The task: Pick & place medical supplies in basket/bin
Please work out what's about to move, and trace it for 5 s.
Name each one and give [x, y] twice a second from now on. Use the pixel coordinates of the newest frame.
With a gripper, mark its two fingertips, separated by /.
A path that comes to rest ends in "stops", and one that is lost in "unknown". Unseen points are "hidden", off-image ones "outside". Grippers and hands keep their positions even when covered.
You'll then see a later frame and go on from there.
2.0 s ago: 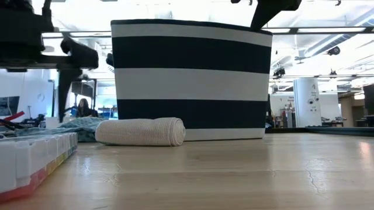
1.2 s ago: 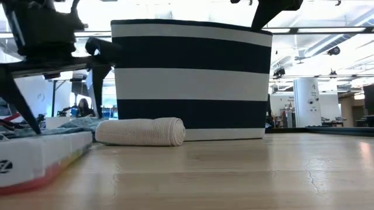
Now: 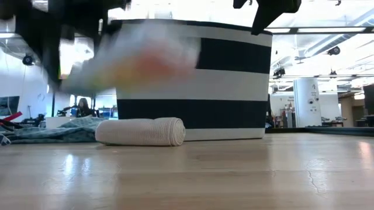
rolled beige bandage: [141, 132] [141, 132] [141, 132] [141, 132] [141, 132] [140, 132] [138, 131] [128, 51] [123, 3] hidden hidden
striped fabric basket: [191, 80] [191, 80] [191, 80] [191, 80] [191, 80] [187, 82] [182, 83] [182, 83] [182, 83] [182, 83] [182, 80]
left gripper: [98, 79]/[57, 92] [130, 65]/[97, 73] [161, 51]/[137, 53] outside outside outside outside outside outside outside outside
right gripper: [235, 8]/[252, 34] [245, 11]/[261, 31] [255, 14]/[269, 27] [230, 43]/[243, 54] [180, 89]/[195, 102] [154, 118]/[165, 131] [139, 138]/[143, 148] [131, 55]/[133, 63] [139, 16]/[143, 22] [167, 39]/[179, 43] [175, 39]/[196, 45]

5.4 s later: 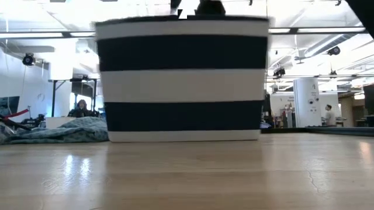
white Vakly plastic package: hidden [15, 145] [40, 146] [50, 147] [58, 153] [44, 76] hidden hidden hidden hidden hidden
right gripper: [182, 38]/[209, 46] outside outside [48, 80]/[165, 193] [0, 96]/[98, 197] [36, 40]/[92, 80] outside outside outside outside outside

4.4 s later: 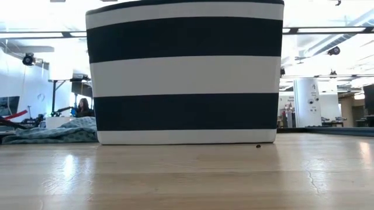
left gripper: outside outside [79, 0]/[61, 0] [84, 27]/[68, 14] [89, 54]/[75, 28] [84, 61]/[65, 28] [84, 67]/[65, 34] [96, 73]/[90, 45] [99, 74]/[96, 48] stops
right gripper: outside outside outside outside [292, 0]/[295, 0] [310, 0]/[312, 0] [317, 1]/[319, 0] [294, 47]/[294, 42] [286, 65]/[286, 58] [285, 68]/[286, 61] [285, 68]/[286, 61]

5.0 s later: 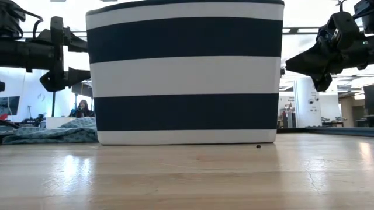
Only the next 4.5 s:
left gripper: [99, 74]/[96, 48] [102, 63]/[93, 47] [103, 61]/[81, 41] [103, 67]/[82, 49] [104, 82]/[85, 65] [107, 95]/[89, 83] [108, 104]/[94, 99] [108, 105]/[96, 101] stops
right gripper: [285, 68]/[286, 61] [285, 68]/[286, 61] [285, 68]/[286, 61] [285, 68]/[286, 61] [288, 62]/[289, 55] [298, 40]/[303, 34] [298, 42]/[303, 35] stops

